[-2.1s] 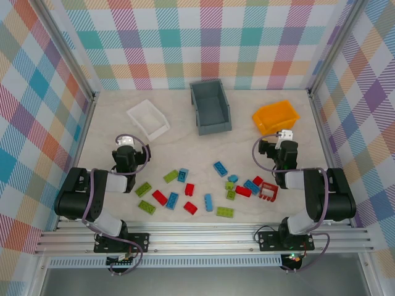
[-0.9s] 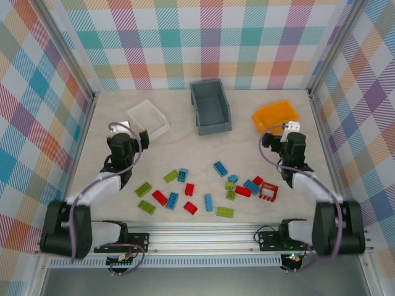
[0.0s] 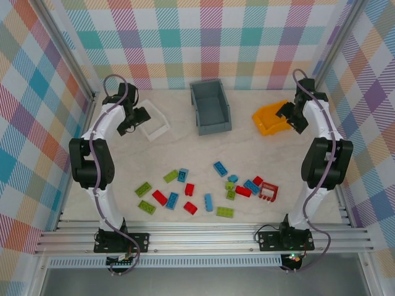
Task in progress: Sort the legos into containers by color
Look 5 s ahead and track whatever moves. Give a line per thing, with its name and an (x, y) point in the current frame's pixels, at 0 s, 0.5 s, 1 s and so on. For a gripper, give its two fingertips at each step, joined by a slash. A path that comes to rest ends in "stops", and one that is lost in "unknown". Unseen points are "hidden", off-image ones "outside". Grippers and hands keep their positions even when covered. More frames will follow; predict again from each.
white container: (148, 120) (148, 120) (151, 122) (165, 119) (180, 115) (175, 121) (172, 126) stops
gray container: (210, 107) (210, 107) (210, 107) (210, 107) (209, 108) (205, 112) (202, 115) stops
orange container: (275, 118) (275, 118) (275, 118) (260, 115) (242, 113) (237, 120) (235, 127) stops
red lego window frame: (268, 192) (268, 192) (268, 192) (268, 192) (268, 192) (268, 192) (268, 192) (268, 192) (268, 192) (268, 192) (262, 176)
robot's left gripper: (126, 130)/(143, 120) (132, 133)/(144, 127) (138, 129)/(141, 128) (155, 119)/(156, 119) (169, 118)/(170, 117) (162, 127)/(163, 127) (160, 129)/(161, 129) (149, 128)/(160, 127) (187, 162)/(202, 161) (216, 185)/(230, 186) (223, 186)/(238, 188)
robot's right gripper: (281, 117)/(294, 128) (278, 116)/(287, 124) (280, 123)/(285, 127) (270, 114)/(272, 115) (250, 112)/(252, 112) (243, 121)/(245, 121) (242, 128)/(248, 128) (258, 126)/(271, 128) (271, 179)/(280, 186) (273, 191)/(281, 197) (276, 192)/(278, 194)

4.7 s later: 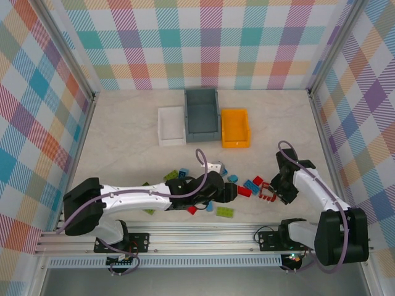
red lego window frame: (268, 192) (257, 166) (245, 140) (236, 125) (233, 130) stops
robot's left gripper: (220, 187)/(234, 189) (223, 186)/(238, 188) (206, 151)/(222, 150) (194, 148)/(211, 147) (192, 150)/(209, 149) (140, 176)/(157, 167) (130, 198)/(146, 186) (132, 196)/(151, 182) (137, 193)/(152, 182) (138, 194)/(150, 185) (151, 151)/(163, 145)
robot's right gripper: (274, 193)/(281, 199) (279, 191)/(279, 192) (257, 138)/(257, 138) (243, 124)/(243, 124) (237, 124)/(243, 128) (210, 131)/(225, 132) (188, 193)/(201, 186) (184, 193)/(197, 186) (175, 198)/(188, 188) (174, 197)/(187, 188) (182, 168)/(197, 161)

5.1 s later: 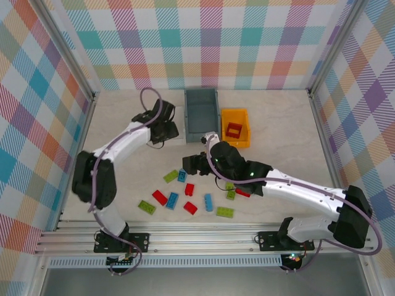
blue lego brick: hidden (220, 169) (220, 169) hidden (220, 169) hidden hidden (204, 128) stops
green lego brick: (147, 207) (147, 207) (147, 207) (147, 207) (147, 207) (147, 207) (147, 207) (147, 207) (147, 207) (148, 196) (156, 163)
robot's left gripper: (160, 137)/(172, 133) (163, 133)/(178, 129) (162, 129)/(177, 124) (174, 172)/(190, 169) (169, 178)/(185, 174) (179, 165)/(197, 164) (182, 161)/(200, 161) (146, 189)/(161, 180) (142, 211)/(153, 200) (146, 210)/(151, 203) (158, 149)/(164, 145)
robot's right gripper: (184, 159)/(200, 154) (185, 152)/(202, 149) (211, 153)/(228, 154) (215, 174)/(231, 170) (218, 171)/(224, 169) (197, 133)/(203, 133) (199, 128)/(210, 128) (187, 134)/(199, 131) (178, 206)/(186, 195) (177, 202)/(186, 192) (188, 156)/(201, 152)

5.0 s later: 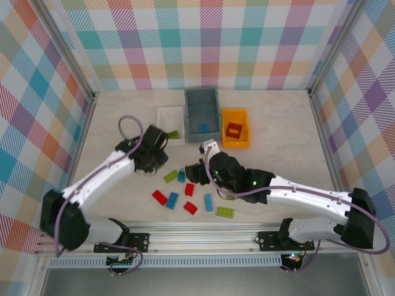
green lego brick: (156, 163) (168, 122) (168, 126) stops
small red lego brick: hidden hidden (258, 181) (258, 181) (258, 181) (256, 170) (238, 135) (234, 129) hidden (234, 130) (234, 130)
robot's left gripper: (154, 164)/(161, 159) (165, 122)/(171, 121) (163, 127)/(174, 125) (165, 121)/(178, 119) (212, 177)/(226, 182) (212, 174)/(226, 179) (209, 157)/(224, 160) (209, 156)/(224, 159) (189, 160)/(204, 160) (170, 168)/(185, 168) (174, 172)/(186, 174)
robot's right gripper: (187, 166)/(200, 161) (191, 140)/(204, 139) (187, 140)/(199, 139) (230, 150)/(243, 157) (254, 175)/(265, 186) (255, 177)/(259, 182) (238, 130)/(244, 133) (230, 126)/(238, 129) (229, 113)/(241, 117) (213, 175)/(227, 170) (213, 191)/(226, 186)

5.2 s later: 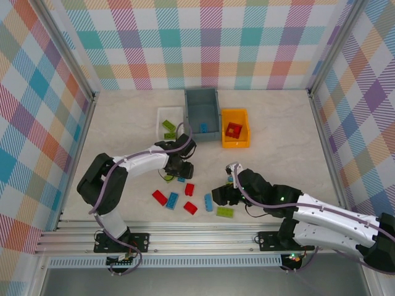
blue lego brick: (183, 175) hidden hidden (197, 127) stops
long red lego brick: hidden (243, 191) (243, 191) (243, 191) (243, 191) (243, 191) (243, 189) (244, 184) (243, 177) (237, 135) (236, 123)
robot's left gripper: (178, 172)/(187, 174) (185, 155)/(192, 156) (198, 121)/(204, 121) (195, 124)/(202, 124) (194, 123)/(205, 123) (210, 153)/(223, 157) (210, 190)/(221, 197) (211, 188)/(222, 195) (211, 184)/(222, 191) (210, 153)/(222, 155) (210, 153)/(222, 155)
robot's right gripper: (213, 192)/(226, 187) (216, 177)/(231, 173) (218, 139)/(232, 141) (219, 139)/(232, 142) (226, 143)/(238, 146) (246, 180)/(257, 190) (239, 184)/(247, 197) (241, 188)/(244, 197) (242, 171)/(244, 175) (234, 127)/(238, 130) (227, 119)/(235, 122)

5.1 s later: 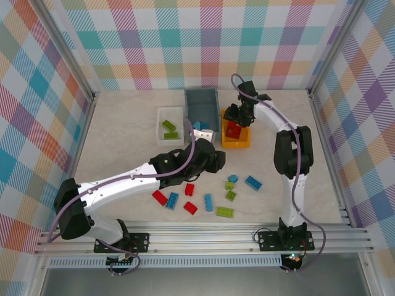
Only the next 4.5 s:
green lego brick: hidden (171, 176) (171, 176) (171, 176) (171, 176) hidden hidden (173, 120) stops
robot's left gripper: (209, 153)/(221, 154) (167, 156)/(184, 152) (160, 179)/(178, 172) (163, 181)/(180, 173) (165, 180)/(176, 174) (161, 135)/(173, 129) (163, 117)/(173, 113) (163, 120)/(177, 116) (161, 116)/(175, 111) (147, 149)/(162, 142)
robot's right gripper: (227, 119)/(235, 123) (229, 122)/(240, 125) (200, 181)/(214, 175) (200, 182)/(213, 176) (199, 184)/(213, 178) (194, 166)/(208, 162) (180, 138)/(194, 136) (180, 137)/(194, 136) (187, 137)/(202, 136) (187, 174)/(201, 170)

